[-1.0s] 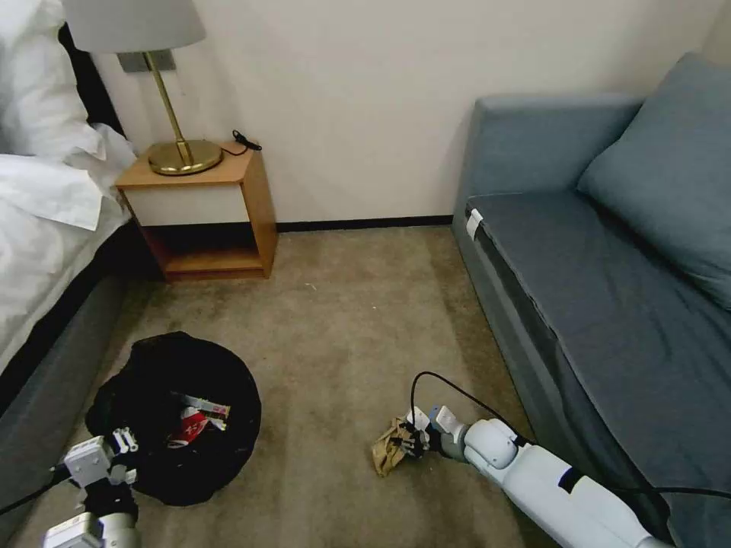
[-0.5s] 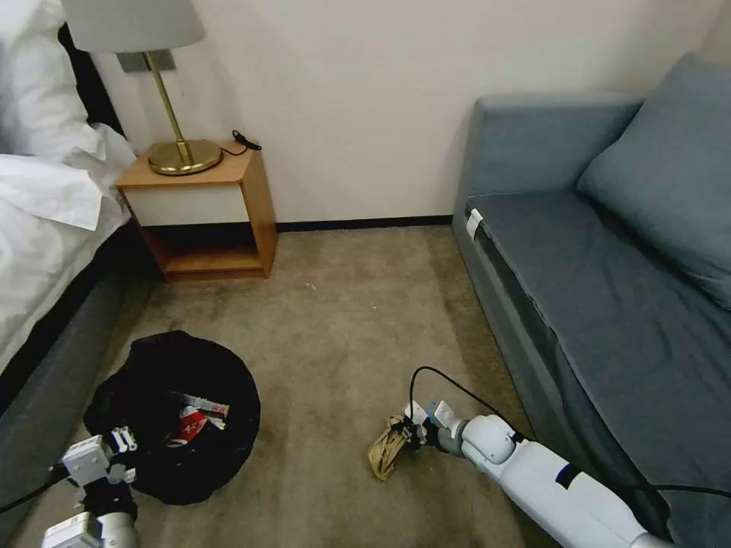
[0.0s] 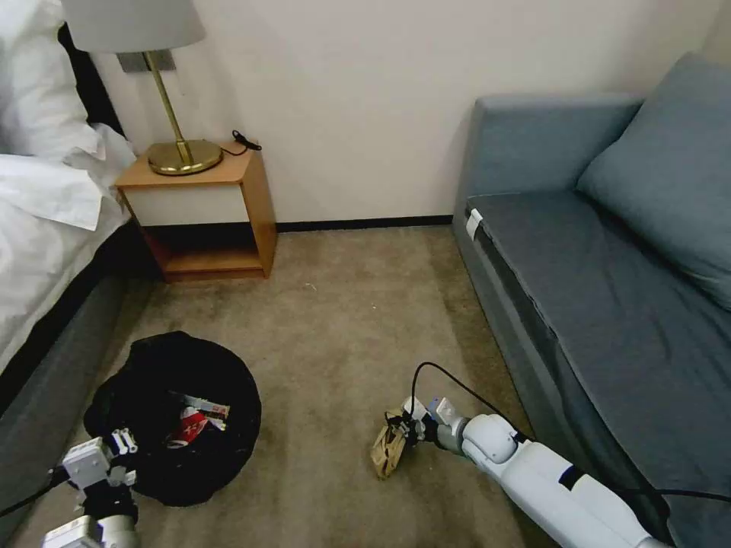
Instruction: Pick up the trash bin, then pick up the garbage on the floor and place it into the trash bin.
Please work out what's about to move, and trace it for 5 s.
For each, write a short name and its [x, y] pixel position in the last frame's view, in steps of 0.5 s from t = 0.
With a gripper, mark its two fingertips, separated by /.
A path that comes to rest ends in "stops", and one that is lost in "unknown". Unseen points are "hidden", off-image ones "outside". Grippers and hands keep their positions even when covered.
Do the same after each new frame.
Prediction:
trash bin with black liner: [175, 419] [179, 421] [188, 422] [199, 420] [216, 406] [224, 400] [218, 399] [211, 396] [202, 391] [193, 386] [185, 383]
crumpled brown paper: [388, 444] [382, 421] [352, 381] [287, 347] [253, 372] [249, 381] [252, 380] [249, 378] [228, 370] [207, 361] [189, 355]
robot's left gripper: [111, 409]/[116, 407] [115, 409]/[121, 407] [132, 409]/[137, 407] [142, 404]/[147, 403] [164, 381]/[169, 380] [167, 378]/[172, 377] [160, 384]/[164, 383] [144, 386]/[148, 384] [121, 392]/[123, 389] [118, 382]/[120, 379] [121, 388]/[138, 367]
robot's right gripper: [391, 420]/[391, 421] [384, 404]/[383, 404] [349, 360]/[349, 360] [275, 329]/[275, 330] [241, 365]/[241, 365] [265, 362]/[258, 370] [274, 349]/[249, 381] [312, 313]/[274, 347] [345, 313]/[311, 341] [343, 311]/[308, 338] [348, 321]/[313, 348]

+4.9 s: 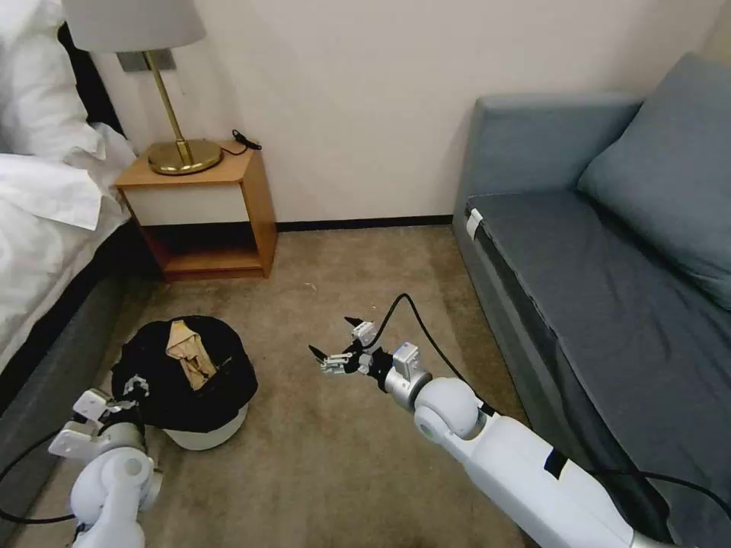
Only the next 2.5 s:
robot's left gripper: [125, 387]/[137, 371] [86, 409]/[128, 375] [34, 406]/[109, 376] [55, 370]/[138, 351] [79, 379]/[158, 360] [80, 380]/[158, 361]
robot's right gripper: [347, 320]/[312, 347] [355, 324]/[318, 351] [373, 320]/[333, 339] [403, 322]/[362, 330] [412, 330]/[371, 332] [415, 330]/[373, 331]

